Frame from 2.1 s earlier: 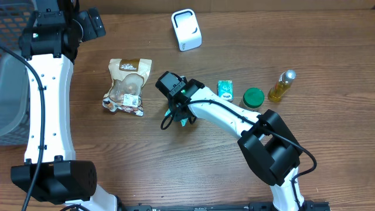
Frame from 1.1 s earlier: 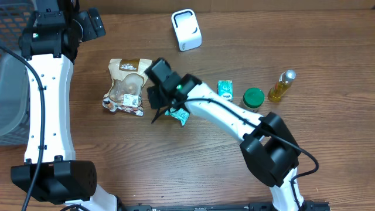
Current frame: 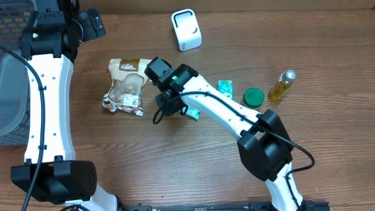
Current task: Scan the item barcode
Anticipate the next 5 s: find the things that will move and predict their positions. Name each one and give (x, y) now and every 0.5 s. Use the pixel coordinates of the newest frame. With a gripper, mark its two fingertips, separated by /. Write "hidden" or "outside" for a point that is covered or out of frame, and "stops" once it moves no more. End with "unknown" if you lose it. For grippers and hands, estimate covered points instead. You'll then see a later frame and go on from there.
teal snack packet: (186, 106) (186, 106) (186, 105) (186, 105) (184, 105) (183, 105) (182, 105) (181, 105) (177, 64) (172, 12) (180, 24)
robot's right gripper: (171, 108)/(178, 104) (177, 112)/(178, 112) (172, 108)/(175, 106) (179, 108)/(188, 102) (189, 114)/(197, 104) (188, 117)/(196, 107) (192, 113)/(195, 110) (190, 113)/(190, 113) (175, 64)/(175, 64) (175, 16)/(175, 16) (183, 32)/(183, 32)

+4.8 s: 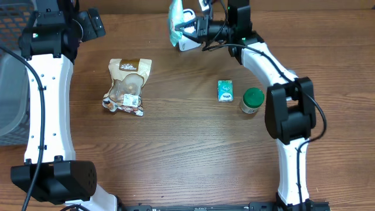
teal snack packet: (175, 22) (186, 28) (186, 33) (189, 39) (192, 44) (198, 97) (204, 101) (211, 104) stops
robot's right gripper: (178, 30)/(178, 31) (185, 35)/(185, 35) (186, 41)/(186, 41) (186, 35)/(186, 35) (193, 52)/(193, 52) (199, 106)/(199, 106) (211, 112)/(214, 111) (183, 79)/(198, 76) (129, 67)/(146, 60) (117, 78)/(134, 69) (127, 96)/(144, 85)

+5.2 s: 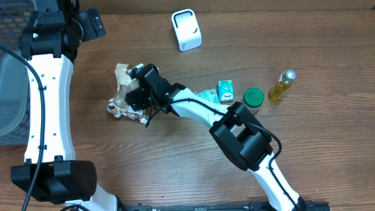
beige and brown snack pouch: (131, 93) (148, 115) (152, 114) stops
robot's right gripper: (130, 101)/(148, 91) (146, 119)/(166, 113) (138, 98)/(160, 84) (144, 107)/(164, 90) (144, 106)/(164, 89) (144, 103)/(164, 86) (150, 107)/(171, 91) (152, 110)/(173, 94) (153, 110)/(174, 94) (154, 111)/(174, 95) (169, 100)/(192, 89)

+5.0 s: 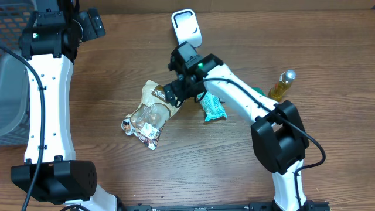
beige and brown snack pouch: (153, 114) (153, 114) (153, 114) (153, 114) (153, 114) (154, 115) (154, 113) (153, 110) (153, 106) (151, 105) (149, 106)
robot's left gripper: (61, 34)/(94, 23) (61, 33)/(94, 23) (83, 51)/(110, 41) (124, 103)/(124, 103) (135, 124)/(135, 124) (132, 116)/(132, 116) (129, 115)/(129, 115) (136, 128)/(136, 128) (133, 115)/(133, 115) (129, 103)/(129, 103) (129, 103)/(129, 103)
robot's right gripper: (169, 100)/(192, 89) (166, 97)/(188, 88) (163, 94)/(184, 85) (161, 91)/(182, 82) (158, 97)/(177, 89) (156, 99)/(175, 91) (161, 107)/(181, 101) (155, 96)/(173, 89) (155, 96)/(173, 89) (158, 88)/(178, 81) (153, 96)/(173, 91)

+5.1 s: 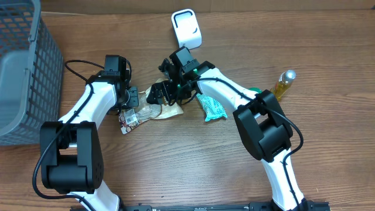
beige and brown snack pouch: (149, 107) (145, 107) (143, 107) (143, 106) (151, 73) (161, 30) hidden hidden (177, 18) (174, 20) (178, 26)
robot's left gripper: (128, 103)/(128, 103) (127, 103)/(127, 103) (127, 103)/(127, 103) (126, 105)/(126, 105) (108, 45)/(114, 44) (76, 48)/(107, 40) stops
robot's right gripper: (150, 101)/(170, 96) (140, 103)/(157, 103) (143, 103)/(154, 104) (148, 103)/(149, 103) (161, 86)/(161, 86) (169, 30)/(169, 30) (182, 16)/(182, 16) (186, 13)/(186, 13) (181, 28)/(181, 28) (178, 30)/(178, 30) (184, 33)/(184, 33)

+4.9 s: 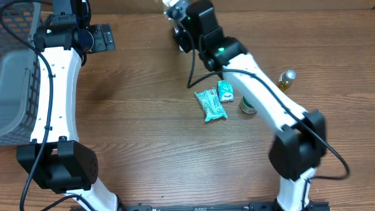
beige and brown snack pouch: (177, 11) (180, 89) (186, 94) (192, 100) (194, 102) stops
robot's right gripper: (183, 24)/(183, 24) (182, 85)/(182, 85) (182, 98)/(193, 94) (179, 99)/(202, 90) (179, 99)/(203, 90) (179, 98)/(203, 90) (179, 98)/(203, 89) (212, 69)/(240, 60) (232, 68)/(263, 56) (282, 102)/(325, 86) (288, 139)/(329, 131)

